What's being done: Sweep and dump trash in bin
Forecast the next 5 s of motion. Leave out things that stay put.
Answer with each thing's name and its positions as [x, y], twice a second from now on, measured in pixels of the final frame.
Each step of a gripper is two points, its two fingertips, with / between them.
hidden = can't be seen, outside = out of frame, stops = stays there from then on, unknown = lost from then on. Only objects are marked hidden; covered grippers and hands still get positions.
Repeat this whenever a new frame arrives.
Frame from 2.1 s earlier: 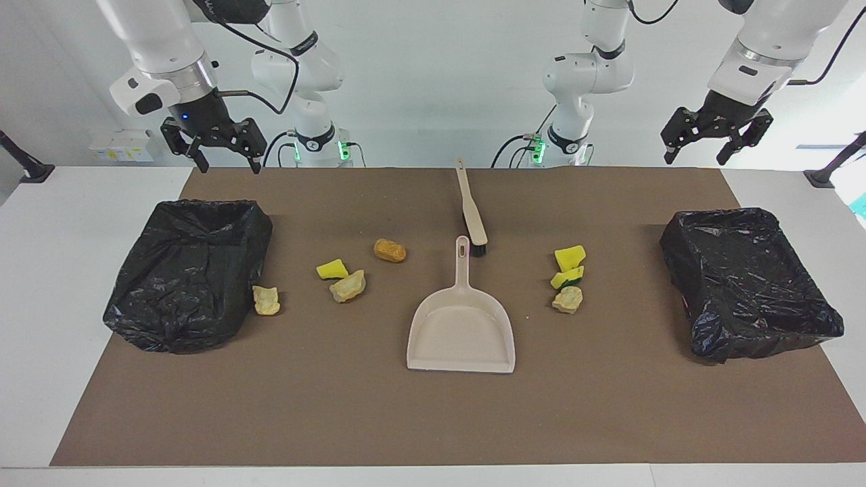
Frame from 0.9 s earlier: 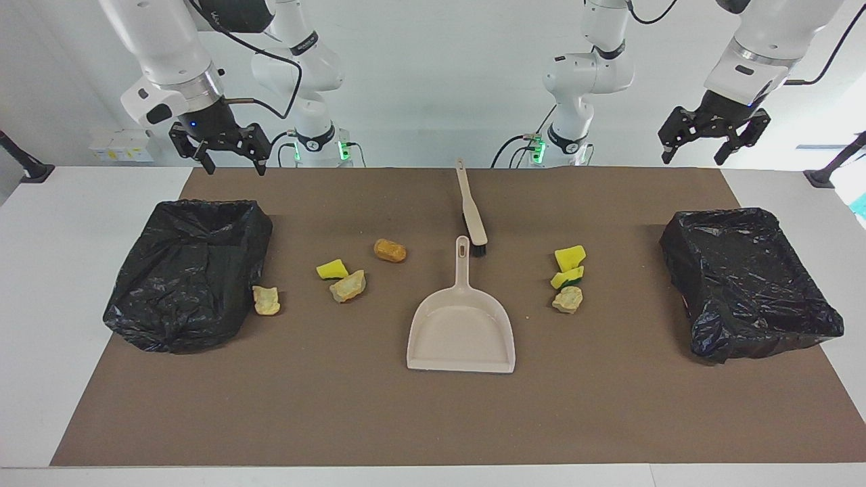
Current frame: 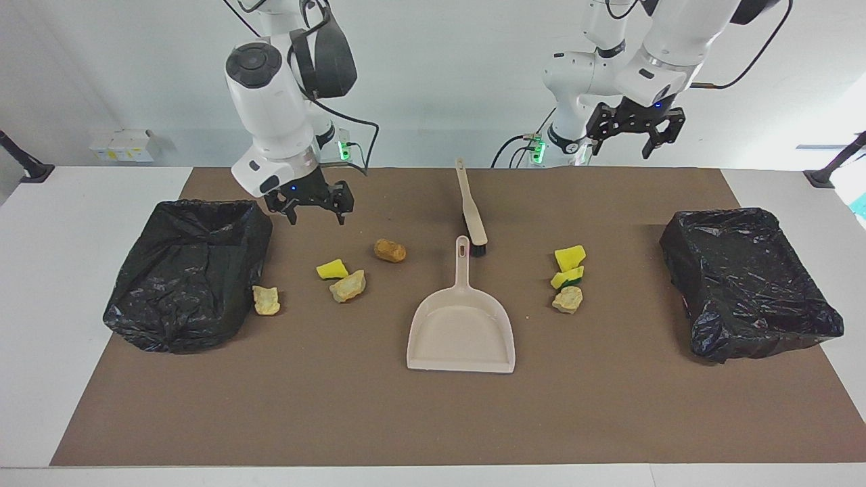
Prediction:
beige dustpan: [461, 323] [461, 323] [461, 323] [461, 323] [455, 320] [458, 316] [440, 308] [428, 295] [425, 278] [432, 270] [437, 265]
beige hand brush: [472, 215] [472, 215] [472, 215] [472, 215] [472, 215] [472, 215] [472, 216] [470, 216] [495, 218] [545, 239] [583, 258]
robot's left gripper: [569, 153]/[614, 156] [517, 152]/[557, 155] [482, 160]/[518, 161] [459, 176]/[491, 177] [450, 180]/[482, 180] [449, 181]/[481, 181] [459, 186]/[471, 185] [461, 185]/[469, 185] [480, 184]/[489, 182] [522, 203]/[531, 200] [577, 226]/[586, 224]
robot's right gripper: [318, 236]/[362, 236] [364, 264]/[405, 268] [426, 273]/[464, 279] [442, 262]/[475, 267] [450, 258]/[463, 258] [436, 251]/[450, 249] [389, 254]/[401, 247] [357, 266]/[364, 255] [352, 266]/[356, 254] [362, 261]/[365, 249] [368, 259]/[371, 247]

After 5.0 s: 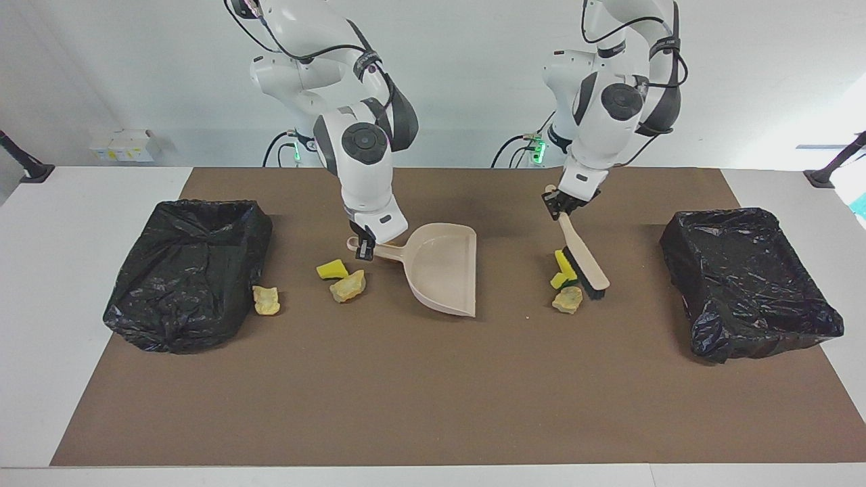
beige hand brush: [580, 257] [607, 266] [617, 269] [596, 272] [577, 273] [565, 271] [556, 269] [528, 265] [458, 236] [459, 232] [471, 229]
yellow sponge chunk: [570, 257] [570, 257] [570, 257] [570, 257] [555, 258] [545, 257] [536, 257] [510, 251] [478, 239] stops
yellow and green sponge piece: [567, 277] [567, 277] [567, 277] [567, 277] [556, 279] [547, 279] [539, 277] [509, 276] [439, 276] stops
pale bread scrap: [567, 299] [567, 299] [567, 299] [567, 299] [563, 300] [552, 300] [544, 300] [514, 302] [472, 293] stops
robot's left gripper: [574, 225]/[583, 223] [603, 231]/[612, 229] [593, 232]/[602, 230] [574, 235]/[583, 234] [553, 236]/[562, 235] [544, 234]/[554, 234] [533, 234]/[542, 234] [495, 223]/[504, 224] [457, 202]/[466, 205] [458, 202]/[467, 204] [465, 192]/[475, 193]

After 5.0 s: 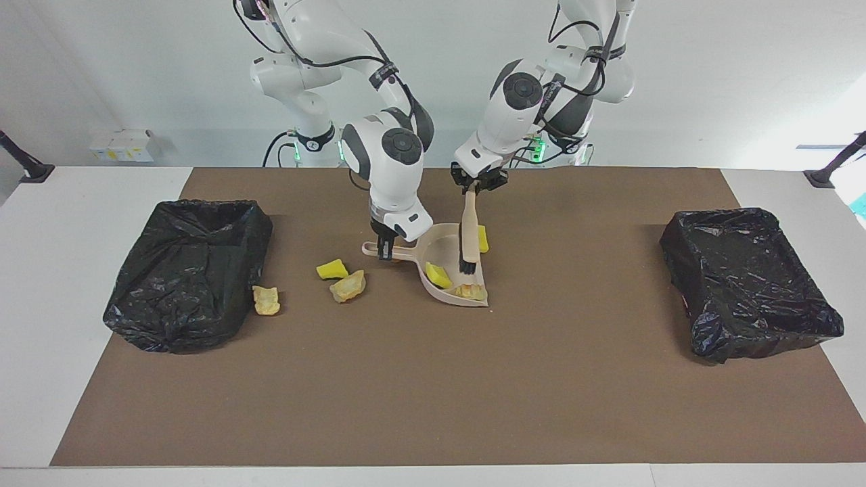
beige dustpan: [447, 262] [447, 262] [447, 262] [447, 262] [447, 262] [447, 262] [447, 262] [446, 262] [443, 263] [422, 271] [398, 267]
beige hand brush: [470, 230] [492, 217] [501, 214] [475, 216] [476, 214] [479, 205] [477, 191] [475, 186] [473, 188] stops
yellow sponge chunk: [475, 238] [475, 238] [475, 238] [458, 238] [455, 239] [455, 239] [455, 239] [455, 239] [453, 240] [435, 248] [415, 242]
yellow and green sponge piece: [437, 275] [437, 275] [437, 275] [437, 275] [437, 275] [437, 275] [437, 275] [437, 275] [433, 275] [412, 283] [388, 280]
pale bread scrap: [470, 292] [470, 292] [470, 292] [470, 292] [470, 292] [470, 292] [470, 292] [469, 292] [466, 293] [442, 303] [420, 299]
robot's left gripper: [464, 193]/[473, 194] [477, 178]/[486, 177] [484, 185]/[493, 183] [457, 181]/[466, 181] [459, 179]/[467, 178] [467, 170]/[476, 170] [466, 153]/[475, 153] [464, 156]/[473, 155] [463, 159]/[471, 159] [462, 161]/[471, 161] [454, 160]/[479, 159]
robot's right gripper: [382, 261]/[383, 250] [382, 261]/[383, 250] [382, 261]/[383, 250] [382, 261]/[383, 250] [382, 261]/[383, 250] [382, 261]/[383, 250] [382, 261]/[383, 250] [382, 261]/[383, 250] [381, 261]/[382, 250] [356, 265]/[358, 254] [337, 259]/[339, 247]

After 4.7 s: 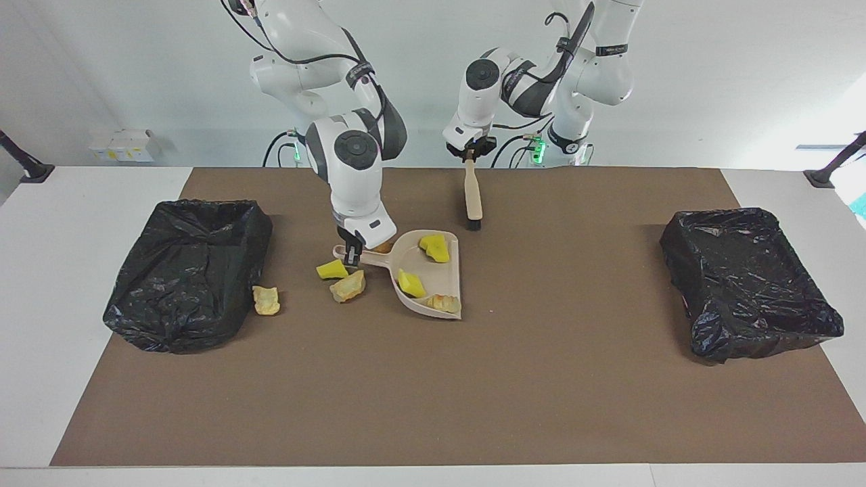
beige dustpan: [419, 271] [378, 263] [340, 258] [284, 255] [210, 250] [168, 242] [149, 234] [127, 223] [118, 215] [131, 218] [167, 225]
yellow sponge chunk: [434, 248] [396, 237] [360, 231] [307, 229] [235, 226] [197, 221] [187, 219] [176, 214] [166, 209] [184, 222] [200, 233]
yellow and green sponge piece: [410, 283] [366, 277] [326, 273] [270, 270] [195, 261] [155, 253] [154, 256] [178, 273] stops
pale bread scrap: [440, 303] [401, 296] [364, 292] [306, 288] [229, 282] [183, 278] [170, 281] [170, 301] stops
robot's left gripper: [460, 161]/[473, 161] [450, 157]/[480, 157] [471, 148]/[505, 146] [500, 151]/[539, 150] [544, 178]/[589, 182] [588, 196]/[636, 203] [616, 200]/[664, 205] [622, 201]/[669, 205] [640, 202]/[687, 206] [643, 202]/[691, 207] [646, 196]/[695, 201]
robot's right gripper: [348, 264]/[350, 252] [307, 258]/[310, 246] [248, 255]/[252, 242] [189, 251]/[194, 238] [115, 245]/[121, 233] [72, 225]/[79, 212] [59, 203]/[67, 191] [38, 179]/[49, 167] [42, 171]/[53, 159] [41, 169]/[51, 157] [86, 182]/[97, 171]

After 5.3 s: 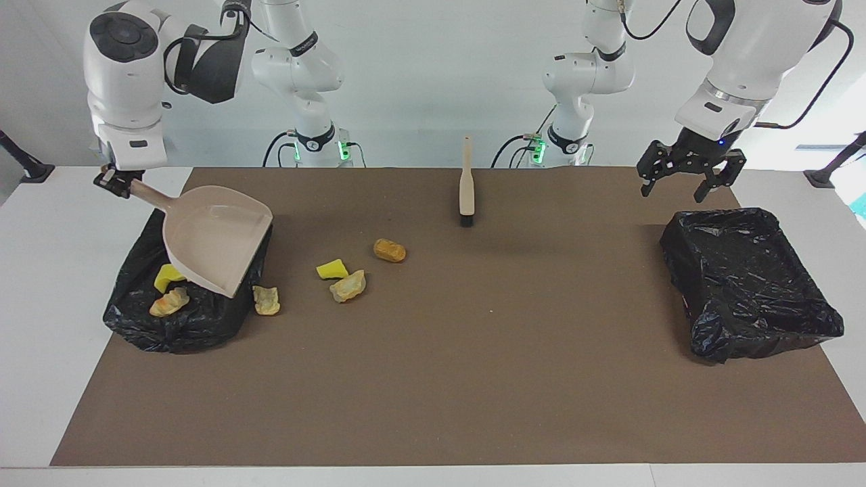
beige dustpan: [211, 234] [290, 268] [335, 293] [383, 314] [433, 330] [466, 343] stops
robot's left gripper: [647, 193]/[697, 198] [647, 193]/[697, 198] [647, 193]/[697, 198] [647, 193]/[697, 198] [647, 193]/[697, 198] [647, 193]/[696, 198] [646, 193]/[696, 198] [644, 185]/[694, 190] [618, 192]/[667, 196] [547, 232]/[592, 240] [486, 266]/[527, 275]
robot's right gripper: [139, 200]/[149, 189] [222, 219]/[234, 210] [292, 237]/[306, 231] [372, 248]/[386, 245] [444, 270]/[457, 269] [462, 279]/[476, 279] [449, 261]/[488, 262] [462, 208]/[497, 210] [459, 173]/[491, 177] [452, 160]/[481, 164] [454, 158]/[481, 161]

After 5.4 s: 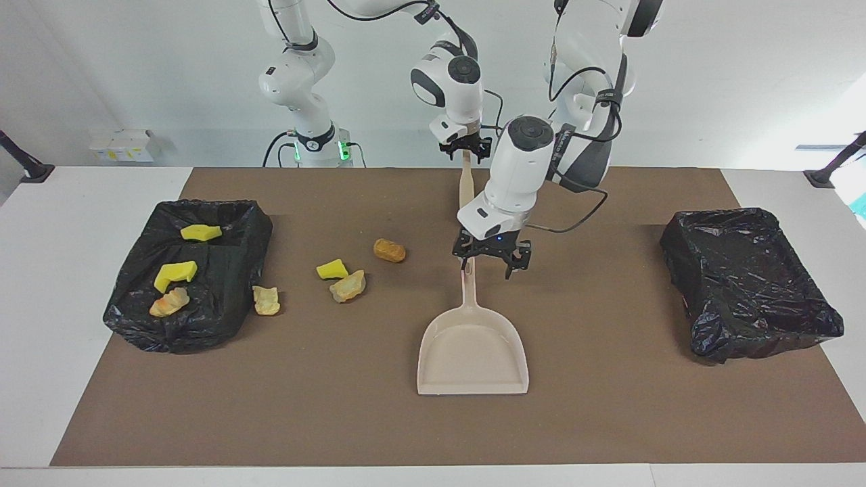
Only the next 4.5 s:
beige dustpan: [472, 345] [472, 345] [472, 345] [472, 345] [475, 347] [478, 345] [497, 322] [516, 286] [513, 269] [510, 264]
beige hand brush: [467, 189] [459, 187] [431, 193] [382, 205] [320, 236] [277, 252] [264, 268] [297, 276] [342, 270] [334, 268]
ridged bread scrap: [267, 300] [267, 300] [267, 300] [267, 300] [267, 300] [267, 300] [267, 300] [273, 299] [303, 294] [303, 294]
small yellow sponge wedge: [332, 269] [332, 269] [332, 269] [332, 269] [332, 269] [332, 269] [332, 269] [339, 269] [363, 269] [363, 269]
pale bread scrap: [348, 285] [348, 285] [348, 285] [348, 285] [348, 285] [348, 285] [348, 285] [353, 286] [369, 289] [369, 289]
robot's left gripper: [458, 276]/[497, 283] [450, 292]/[488, 297] [454, 295]/[492, 298] [459, 297]/[487, 298] [466, 300]/[478, 301] [483, 294]/[496, 298] [531, 265]/[543, 272] [550, 244]/[561, 252] [551, 235]/[559, 245] [539, 234]/[545, 244]
robot's right gripper: [457, 159]/[474, 162] [464, 162]/[472, 163] [441, 162]/[450, 165] [388, 172]/[398, 174] [327, 198]/[337, 201] [261, 217]/[272, 219] [258, 234]/[268, 236] [287, 242]/[297, 242] [337, 229]/[348, 229] [299, 233]/[310, 234]

